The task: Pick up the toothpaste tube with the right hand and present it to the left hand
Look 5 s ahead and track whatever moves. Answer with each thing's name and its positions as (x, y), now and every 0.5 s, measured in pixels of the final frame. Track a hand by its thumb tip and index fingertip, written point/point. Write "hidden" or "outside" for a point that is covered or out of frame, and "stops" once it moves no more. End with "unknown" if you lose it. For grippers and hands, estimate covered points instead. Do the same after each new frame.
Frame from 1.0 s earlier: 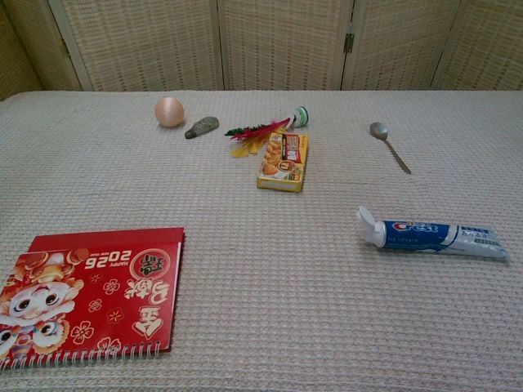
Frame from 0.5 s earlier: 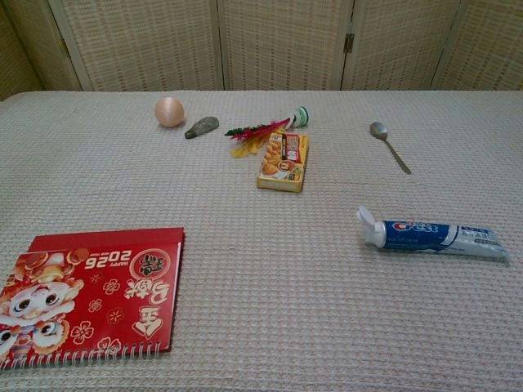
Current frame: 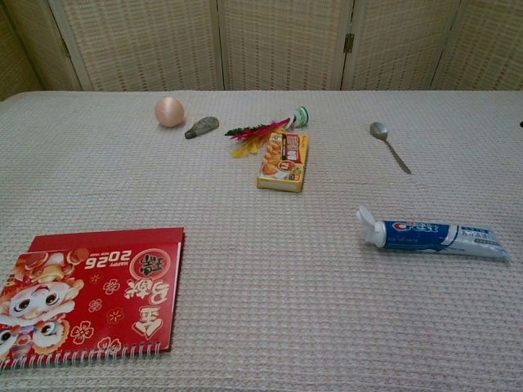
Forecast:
blue and white Crest toothpaste tube: (434, 237) (434, 237) (434, 237) (431, 235) (409, 204) (366, 164) (310, 155) (278, 164) (272, 162) (265, 158) (261, 156)
left robot hand: outside outside outside outside outside (12, 156)/(65, 87) (66, 169)/(153, 119) (97, 187)/(180, 144) (101, 204)/(184, 163) (100, 208)/(182, 164) (92, 187)/(155, 118)
right robot hand: outside (461, 261)/(423, 196) (431, 254)/(407, 216) (417, 244)/(400, 219) (392, 211)/(375, 188) (349, 172)/(329, 153) (295, 165)/(275, 148) (264, 174)/(245, 158) (257, 173)/(238, 156) (251, 169)/(233, 151) (248, 165)/(232, 145)

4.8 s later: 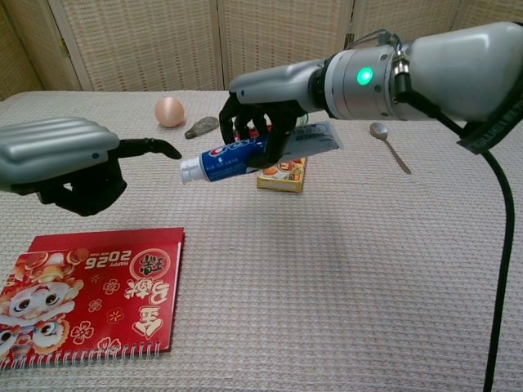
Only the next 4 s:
blue and white Crest toothpaste tube: (260, 153) (261, 161) (212, 178) (169, 167) (145, 160) (152, 160) (198, 169) (268, 185) (284, 188)
left robot hand: (96, 207)/(180, 157) (85, 157)/(118, 60) (80, 2)/(89, 22) (87, 4)/(124, 22) (108, 8)/(157, 24) (133, 18)/(175, 31) (117, 38)/(154, 40) (84, 66)/(112, 51) (72, 80)/(95, 60)
right robot hand: (248, 163)/(230, 145) (249, 167)/(235, 146) (202, 184)/(195, 156) (161, 172)/(158, 142) (137, 164)/(137, 132) (140, 161)/(140, 129) (182, 169)/(178, 139) (258, 184)/(238, 160) (283, 181)/(248, 158)

